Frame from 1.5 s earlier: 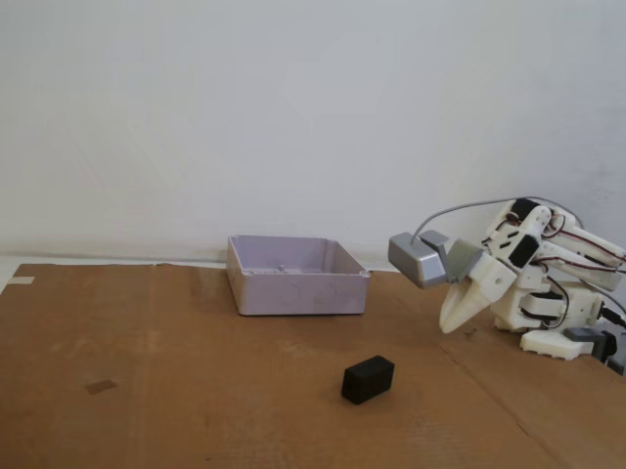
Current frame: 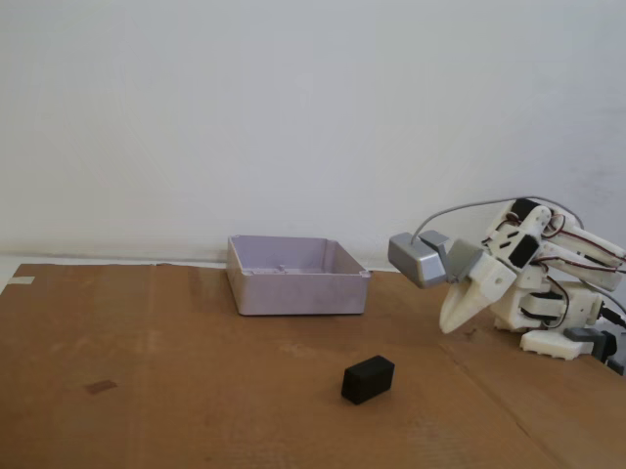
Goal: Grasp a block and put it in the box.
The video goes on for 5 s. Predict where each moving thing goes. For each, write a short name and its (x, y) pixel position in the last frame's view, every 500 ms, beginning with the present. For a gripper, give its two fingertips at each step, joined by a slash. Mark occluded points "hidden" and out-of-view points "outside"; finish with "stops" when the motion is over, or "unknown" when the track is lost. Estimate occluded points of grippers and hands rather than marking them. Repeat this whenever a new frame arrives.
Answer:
gripper: (440, 329)/(440, 329) (440, 329)/(440, 329) (440, 329)/(440, 329) (440, 329)/(440, 329) (437, 326)/(437, 326) (432, 324)/(432, 324) (416, 293)/(416, 293) (402, 287)/(401, 287) (388, 278)/(388, 278) (381, 297)/(381, 297) (385, 316)/(385, 316)

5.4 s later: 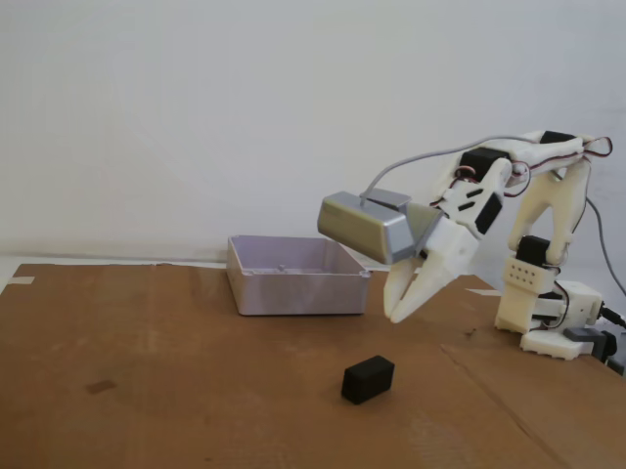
gripper: (385, 316)/(385, 316) (384, 316)/(384, 316) (373, 323)/(373, 323) (365, 325)/(365, 325) (370, 331)/(340, 313) (379, 354)/(348, 339) (384, 367)/(353, 355) (385, 366)/(344, 349) (384, 382)/(342, 371) (379, 396)/(336, 387) (370, 396)/(326, 385)

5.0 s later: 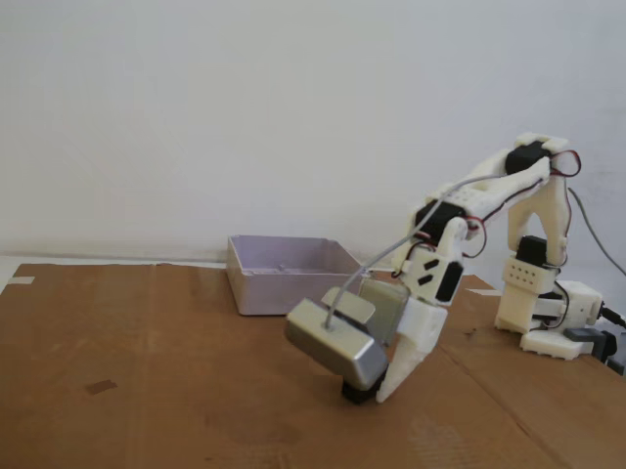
black block: (368, 379) (367, 380) (367, 380) (366, 381) (366, 381) (366, 381) (366, 381) (362, 365) (358, 345) (349, 315) (322, 250)
gripper: (370, 396)/(326, 385) (369, 400)/(325, 390) (368, 402)/(341, 396) (366, 399)/(353, 396) (366, 399)/(353, 396) (366, 399)/(354, 397) (366, 399)/(354, 396) (364, 398)/(353, 395) (355, 373)/(343, 368) (344, 331)/(333, 323) (312, 260)/(302, 248)

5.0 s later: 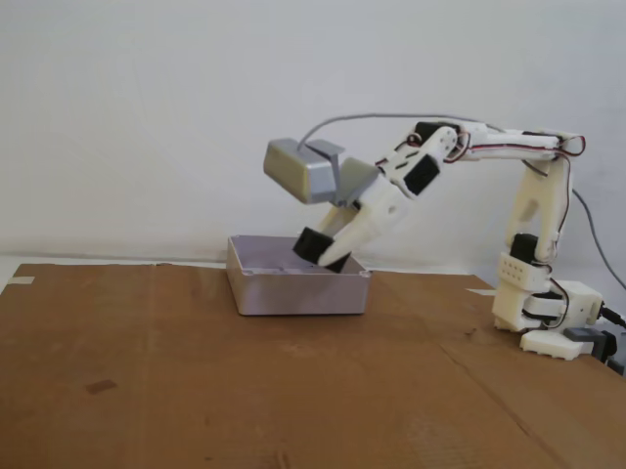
black block: (322, 250) (310, 209) (306, 193) (308, 189) (300, 209) (295, 232) (295, 238) (300, 248) (308, 266) (304, 277) (301, 278)
gripper: (312, 260)/(302, 248) (296, 211)/(288, 199) (293, 196)/(286, 184) (296, 191)/(290, 180) (289, 214)/(283, 203) (282, 236)/(276, 226) (285, 243)/(278, 234) (288, 250)/(281, 241) (298, 267)/(290, 259) (297, 288)/(289, 280) (289, 284)/(281, 276)

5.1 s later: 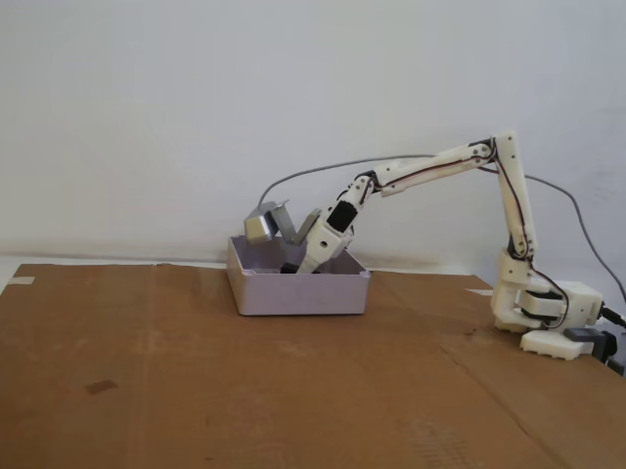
gripper: (289, 284)/(281, 276) (290, 282)/(282, 274) (291, 285)/(283, 278) (290, 285)/(276, 271) (290, 285)/(268, 262) (277, 269)/(254, 242) (272, 261)/(251, 233) (268, 231)/(249, 199) (266, 196)/(250, 160) (266, 181)/(251, 141) (273, 159)/(260, 115)

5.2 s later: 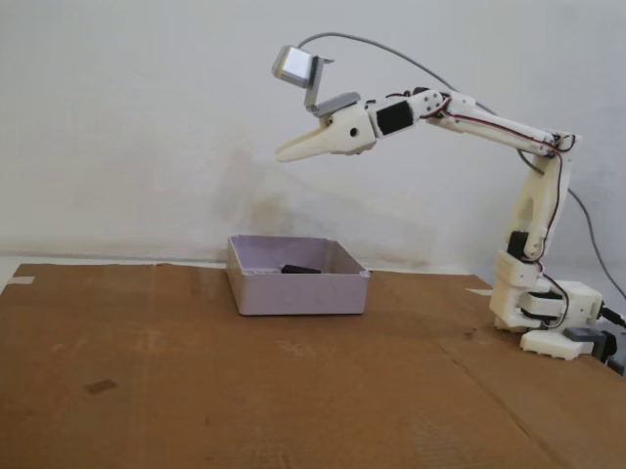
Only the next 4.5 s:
gripper: (275, 155)/(263, 110) (286, 162)/(284, 156) (295, 165)/(295, 165) (301, 170)/(301, 169) (321, 153)/(321, 153) (356, 195)/(356, 195) (380, 235)/(380, 235) (396, 273)/(396, 273) (408, 305)/(408, 304) (413, 321)/(413, 321)

